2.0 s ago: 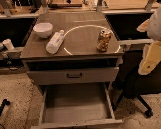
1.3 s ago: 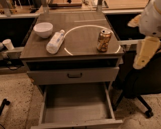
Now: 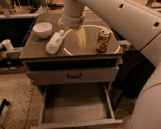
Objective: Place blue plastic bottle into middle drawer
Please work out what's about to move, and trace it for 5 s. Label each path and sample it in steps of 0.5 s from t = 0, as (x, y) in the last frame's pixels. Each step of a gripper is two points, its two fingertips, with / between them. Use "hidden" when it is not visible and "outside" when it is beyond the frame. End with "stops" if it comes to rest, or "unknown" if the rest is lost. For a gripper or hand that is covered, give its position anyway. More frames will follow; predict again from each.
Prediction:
clear plastic bottle with blue label: (55, 42) (55, 42) (55, 42) (55, 42) (54, 42) (54, 42) (59, 41) (63, 46) (65, 56) (66, 56) (69, 59)
robot gripper with yellow fingers: (58, 23)/(83, 47) (53, 26)/(81, 44) (48, 31)/(78, 42) (45, 36)/(72, 43) (46, 39)/(65, 44) (49, 39)/(62, 44) (54, 37)/(66, 44) (58, 41)/(70, 50) (61, 52)/(71, 61) (62, 52)/(71, 61) (66, 55)/(74, 65)

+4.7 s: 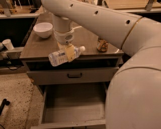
clear plastic bottle with blue label: (66, 56) (71, 61) (75, 66) (81, 72) (91, 78) (101, 84) (107, 88) (107, 90) (98, 91) (88, 93) (86, 95)
robot gripper with yellow fingers: (62, 52)/(71, 61) (67, 57)/(75, 67) (73, 63)/(78, 73) (80, 69)/(84, 79) (89, 74)/(92, 85) (98, 79)/(101, 92) (104, 83)/(107, 96) (104, 85)/(107, 97) (96, 86)/(97, 97) (87, 88)/(87, 98) (85, 91)/(85, 100)

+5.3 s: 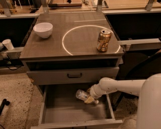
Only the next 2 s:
clear plastic bottle with blue label: (86, 97) (88, 101) (87, 103) (86, 104) (84, 105)
robot gripper with yellow fingers: (86, 92)/(86, 102) (87, 96)/(87, 107) (88, 96)/(88, 110) (89, 93)/(89, 112) (89, 90)/(90, 114)

